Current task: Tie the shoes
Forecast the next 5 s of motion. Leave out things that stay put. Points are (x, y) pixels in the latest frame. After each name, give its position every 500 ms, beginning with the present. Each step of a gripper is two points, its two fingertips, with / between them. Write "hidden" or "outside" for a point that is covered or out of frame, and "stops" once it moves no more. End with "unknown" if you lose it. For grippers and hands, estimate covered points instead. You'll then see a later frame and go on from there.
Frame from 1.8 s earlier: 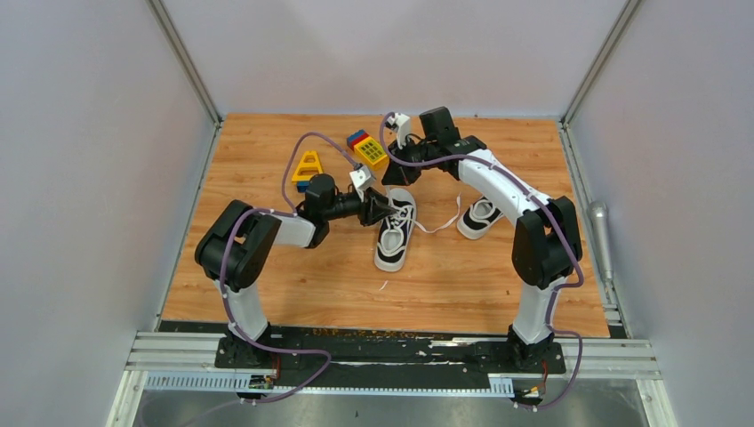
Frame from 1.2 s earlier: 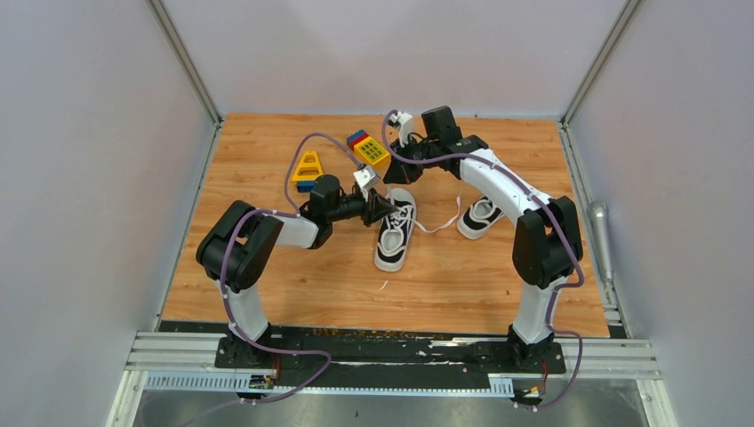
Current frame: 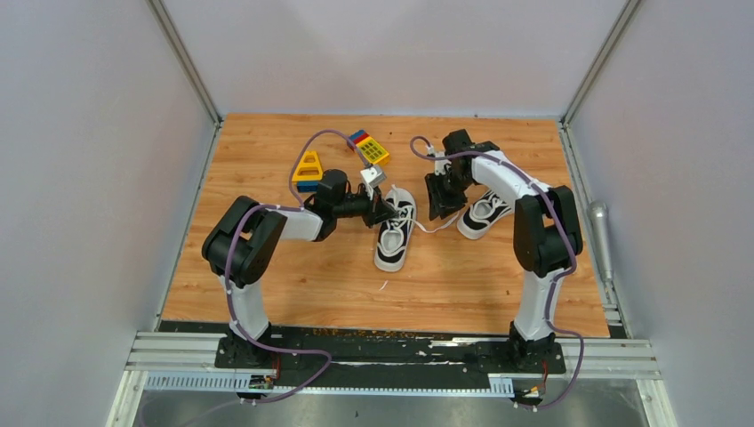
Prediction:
white shoelace: (411, 217) (411, 218) (410, 218) (407, 207) (404, 202) (401, 205) (399, 209) (399, 211) (397, 215) (397, 217) (398, 223)
robot's right gripper: (433, 218)/(441, 217) (443, 217)/(454, 220) (444, 222)/(450, 224) (431, 189)/(431, 189) (410, 171)/(410, 171) (398, 166)/(399, 166) (395, 186)/(395, 186) (394, 197)/(395, 197) (394, 211)/(394, 210) (396, 216)/(396, 215) (403, 239)/(400, 230)

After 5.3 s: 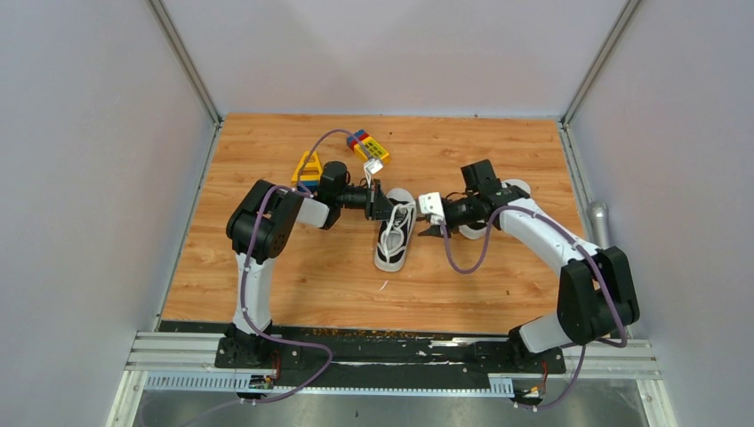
robot's right gripper: (418, 234)/(416, 222) (393, 234)/(398, 229) (387, 229)/(398, 227) (390, 229)/(390, 229) (386, 226)/(392, 225) (389, 229)/(390, 229) (394, 234)/(395, 233) (405, 234)/(405, 232) (417, 238)/(420, 229) (424, 230)/(428, 216) (416, 220)/(418, 207)

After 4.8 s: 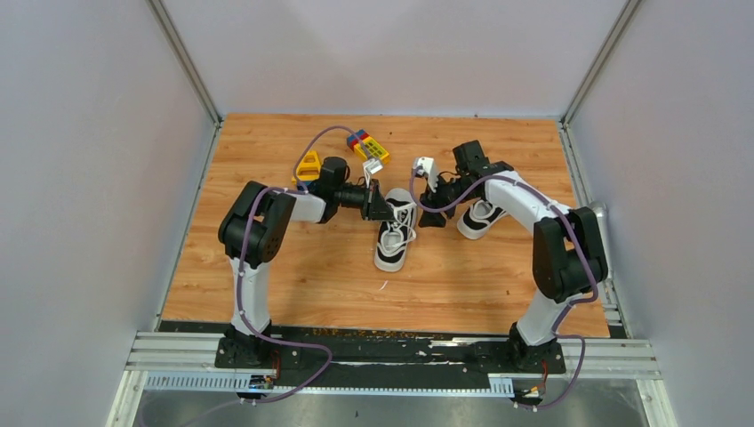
robot's right gripper: (420, 224)/(423, 212) (408, 216)/(409, 204) (399, 216)/(397, 202) (397, 225)/(394, 212) (396, 224)/(394, 215) (395, 222)/(394, 218) (396, 219)/(396, 218) (398, 218)/(399, 218) (397, 216)/(397, 216) (400, 218)/(400, 217) (398, 220)/(404, 218)

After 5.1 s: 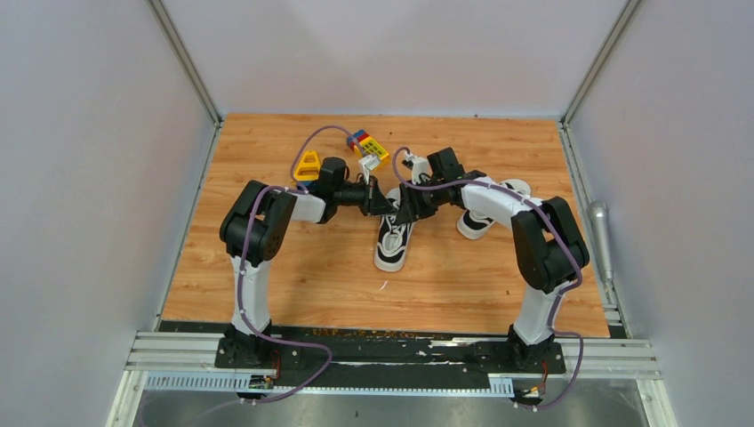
robot's right gripper: (397, 222)/(405, 219) (418, 205)/(423, 202) (412, 209)/(416, 207) (409, 211)/(413, 208) (401, 213)/(403, 208) (400, 216)/(401, 210) (407, 215)/(407, 206) (404, 211)/(404, 203) (404, 214)/(404, 205) (400, 214)/(399, 205) (399, 215)/(399, 212)

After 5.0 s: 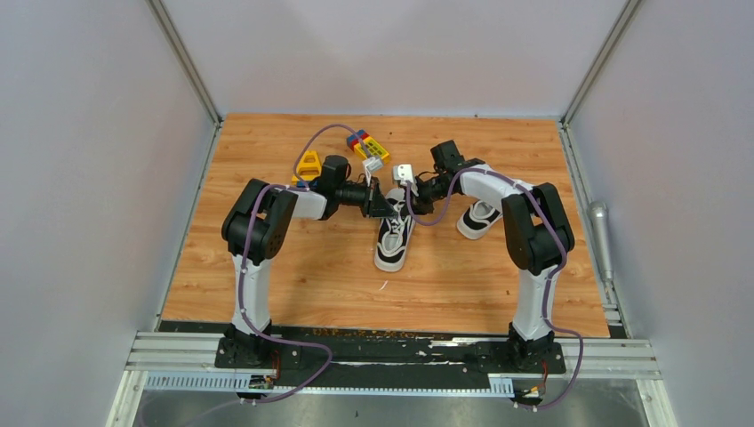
robot's left gripper: (397, 214)/(397, 214) (395, 213)/(395, 213) (394, 206)/(396, 209) (405, 186)/(408, 192) (407, 198)/(408, 204) (407, 202)/(407, 202) (397, 204)/(397, 204) (396, 204)/(396, 204) (408, 188)/(411, 195) (405, 200)/(407, 207) (411, 208)/(411, 208)

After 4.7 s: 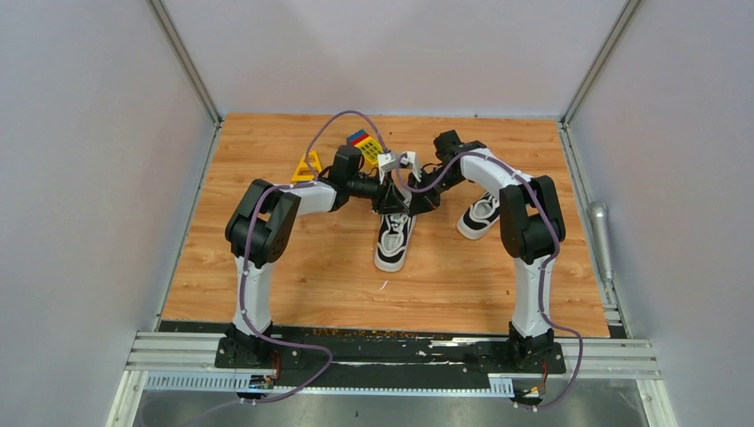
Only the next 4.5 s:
robot's left gripper: (408, 205)/(410, 211) (411, 208)/(411, 208) (406, 210)/(406, 210) (404, 204)/(404, 204) (403, 206)/(403, 206) (403, 206)/(403, 206) (397, 204)/(397, 204) (393, 206)/(393, 206) (392, 207)/(392, 207) (382, 207)/(382, 207)

